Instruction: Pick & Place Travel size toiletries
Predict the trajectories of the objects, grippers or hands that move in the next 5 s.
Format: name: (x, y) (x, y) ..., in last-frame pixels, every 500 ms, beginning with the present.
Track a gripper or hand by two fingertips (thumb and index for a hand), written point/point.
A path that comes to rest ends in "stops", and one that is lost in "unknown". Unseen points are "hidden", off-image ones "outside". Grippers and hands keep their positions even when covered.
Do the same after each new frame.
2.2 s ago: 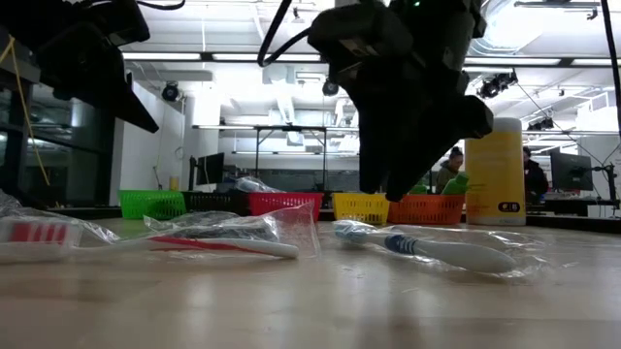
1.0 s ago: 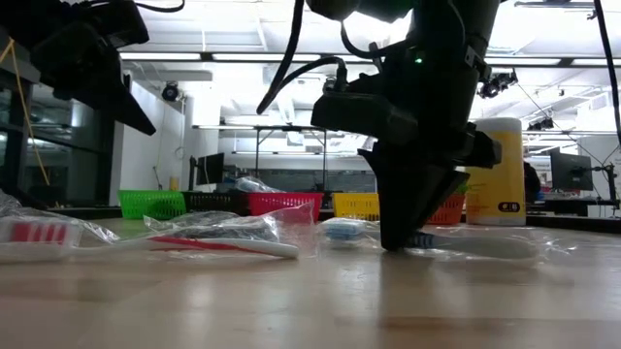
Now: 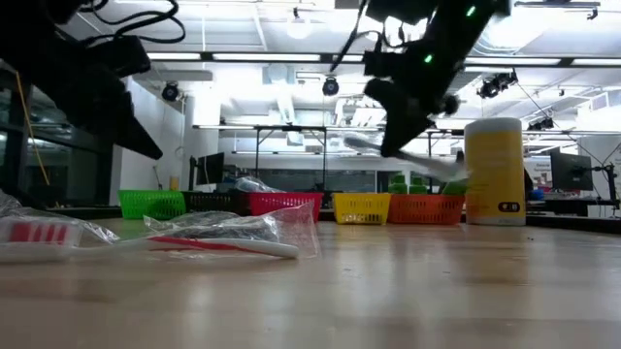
blue and white wrapped toothbrush: (406, 157) (328, 79) (273, 57) (292, 75) (302, 71) (297, 56) (297, 56) (297, 61) (292, 96) (290, 130) (289, 161)
robot's left gripper: (160, 156)/(161, 155) (176, 152)/(181, 150) (177, 151)/(180, 151) (179, 142)/(185, 143) (247, 94)/(250, 90) (275, 84)/(275, 65) (309, 93)/(312, 72) (310, 87)/(310, 85) (302, 113)/(303, 112) (282, 167)/(283, 168) (280, 183)/(281, 184)
robot's right gripper: (386, 154)/(388, 154) (312, 87)/(313, 87) (269, 41)/(269, 42) (282, 80)/(283, 81) (295, 65)/(296, 66) (293, 46)/(293, 47) (290, 46)/(290, 47) (290, 55)/(290, 56) (301, 55)/(307, 69) (328, 59)/(339, 73) (340, 69)/(353, 80)

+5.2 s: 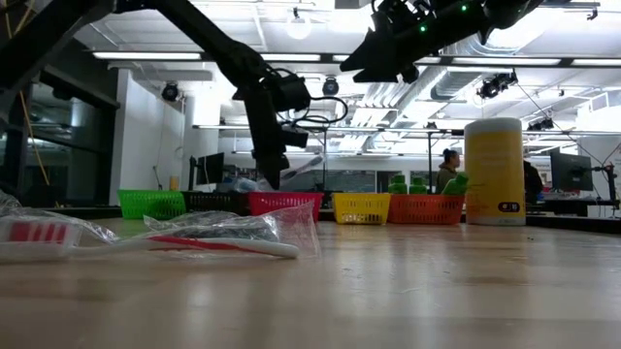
blue and white wrapped toothbrush: (289, 174) (287, 180) (286, 187) stops
black wrapped hairbrush: (219, 232) (219, 232) (219, 232) (219, 232) (219, 232) (219, 232) (219, 232) (219, 231) (219, 231) (224, 226) (237, 216)
robot's left gripper: (276, 186)/(276, 187) (276, 184)/(277, 187) (257, 174)/(258, 177) (201, 151)/(204, 153) (147, 122)/(149, 127) (170, 125)/(167, 120) (174, 170)/(162, 172) (159, 173)/(150, 176) (156, 174)/(148, 176) (156, 174)/(148, 176) (151, 167)/(146, 171)
robot's right gripper: (340, 70)/(353, 81) (340, 70)/(353, 81) (344, 65)/(356, 76) (349, 77)/(360, 87) (348, 72)/(356, 86) (347, 63)/(352, 79) (355, 52)/(354, 75) (283, 133)/(288, 140) (248, 209)/(256, 201) (250, 238)/(257, 232) (263, 240)/(263, 240)

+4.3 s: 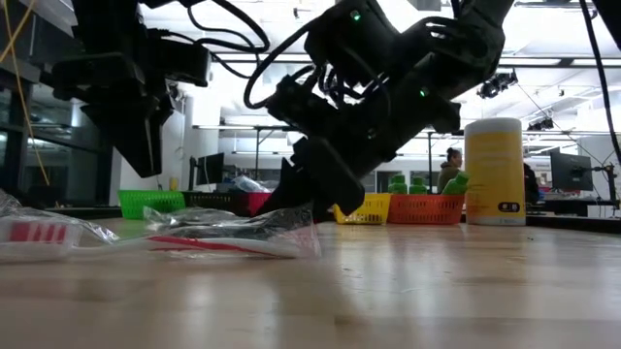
black wrapped hairbrush: (219, 231) (232, 220) (245, 191) (252, 99) (239, 61) (243, 69) (274, 111) (284, 101) (275, 83) (269, 74) (269, 78)
robot's left gripper: (156, 174)/(148, 176) (154, 174)/(145, 176) (131, 134)/(130, 138) (109, 106)/(107, 105) (114, 104)/(113, 100) (110, 105)/(111, 99) (171, 114)/(184, 114) (237, 102)/(251, 89) (253, 92)/(270, 66) (260, 82)/(268, 64) (261, 77)/(262, 75)
robot's right gripper: (247, 237)/(255, 227) (258, 240)/(259, 239) (280, 189)/(281, 189) (274, 96)/(274, 96) (260, 64)/(260, 64) (266, 76)/(266, 76) (293, 111)/(294, 111) (304, 98)/(304, 98) (297, 78)/(297, 78) (293, 72)/(293, 72) (292, 73)/(294, 69)

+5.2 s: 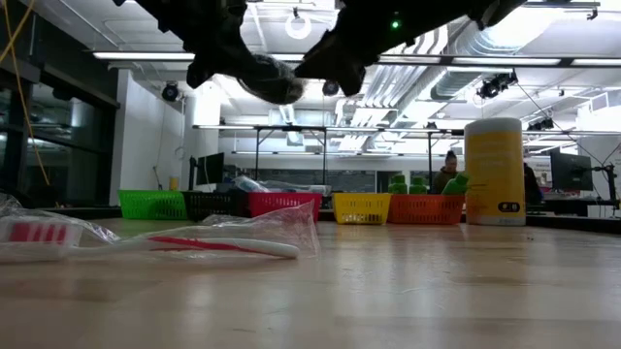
black wrapped hairbrush: (269, 80) (205, 103) (168, 144) (170, 166) (170, 177) (176, 185) (171, 196) stops
robot's left gripper: (260, 80)/(261, 77) (201, 100)/(203, 101) (163, 138)/(166, 139) (167, 158)/(168, 160) (166, 168)/(167, 172) (158, 157)/(162, 171) (153, 138)/(161, 148) (169, 118)/(175, 121) (170, 143)/(158, 142) (127, 194)/(96, 189) (96, 231)/(43, 233)
robot's right gripper: (295, 70)/(303, 59) (333, 61)/(349, 48) (337, 61)/(353, 48) (365, 94)/(377, 88) (373, 116)/(383, 109) (372, 124)/(381, 121) (365, 112)/(366, 117) (413, 140)/(407, 147) (459, 110)/(443, 125) (498, 82)/(473, 106) (502, 82)/(476, 106)

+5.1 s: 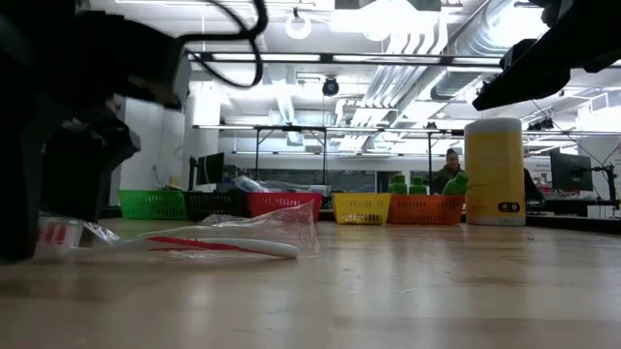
red and white wrapped toothbrush: (151, 241) (156, 239) (182, 193) (241, 147) (281, 149) (282, 166) (276, 173) (279, 170) (283, 175) (282, 184) (282, 186)
robot's left gripper: (80, 246)/(19, 254) (47, 274)/(7, 286) (56, 247)/(46, 249) (232, 134)/(232, 137) (265, 154)/(267, 155) (264, 175)/(266, 177) (250, 171)/(251, 173) (252, 165)/(254, 168) (255, 171)/(258, 173) (254, 171)/(259, 175) (254, 159)/(261, 164)
robot's right gripper: (503, 83)/(476, 107) (503, 84)/(477, 107) (503, 84)/(477, 107) (486, 84)/(468, 102) (475, 94)/(462, 107) (459, 115)/(453, 119) (445, 124)/(443, 123) (442, 126)/(441, 125) (441, 125)/(441, 124) (440, 124)/(440, 123) (415, 113)/(420, 114)

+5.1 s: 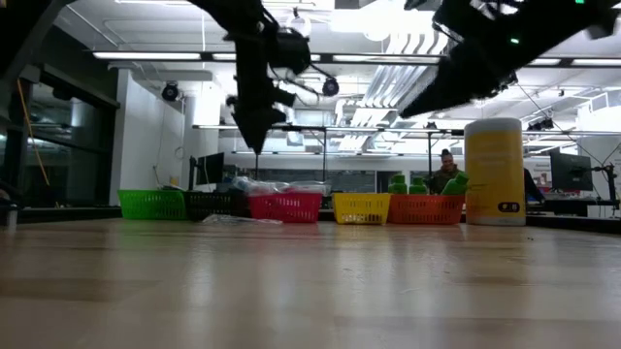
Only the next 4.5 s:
human hand: outside outside outside outside outside outside outside outside (564, 9)/(347, 87) (579, 18)/(369, 94)
robot's left gripper: (251, 149)/(258, 155) (219, 137)/(226, 141) (205, 130)/(208, 130) (196, 127)/(198, 128) (201, 123)/(203, 123) stops
robot's right gripper: (402, 116)/(407, 115) (335, 120)/(340, 120) (304, 155)/(304, 155) (321, 154)/(321, 154) (293, 159)/(294, 158) (303, 148)/(303, 144) (285, 157)/(284, 155) (296, 174)/(293, 171) (296, 192)/(294, 188) (291, 192)/(291, 191)

